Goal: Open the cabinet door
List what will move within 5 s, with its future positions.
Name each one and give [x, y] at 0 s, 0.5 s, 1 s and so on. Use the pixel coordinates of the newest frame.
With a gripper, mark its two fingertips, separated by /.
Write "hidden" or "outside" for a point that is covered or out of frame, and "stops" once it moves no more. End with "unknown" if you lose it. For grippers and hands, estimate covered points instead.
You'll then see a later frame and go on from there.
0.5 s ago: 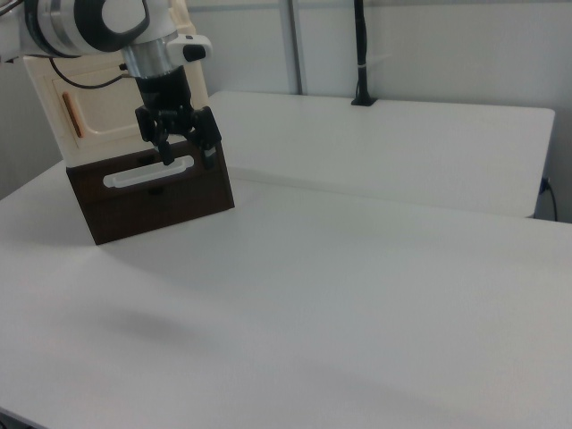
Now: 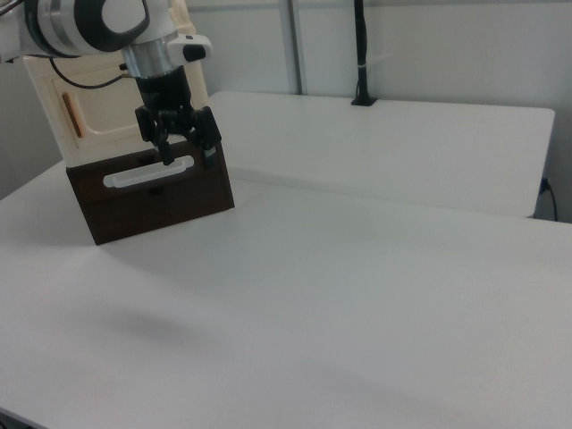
gripper: [209, 168]/[172, 164] [203, 164]/[165, 160] [146, 135]/[106, 136] [94, 116]/[52, 118] [86, 109]/[45, 116] [86, 110]/[56, 117] [84, 112]/[62, 118] [77, 115]/[69, 117] [77, 118]/[69, 120] [94, 135]/[71, 138] [108, 104]/[59, 109]

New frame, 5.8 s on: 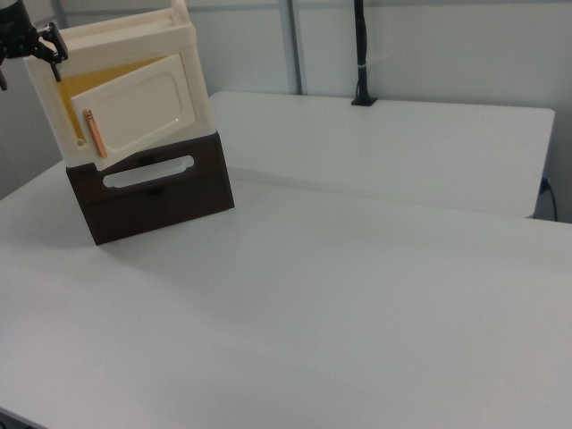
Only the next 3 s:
cream cabinet door with orange handle: [136, 111] [153, 112] [170, 112] [188, 110] [205, 107] stops
gripper: [56, 80]/[6, 87] [71, 109]/[22, 114] [117, 110]/[70, 114] [164, 122]/[119, 127] [204, 134]/[159, 138] [224, 157]/[181, 159] [224, 166]/[185, 166]

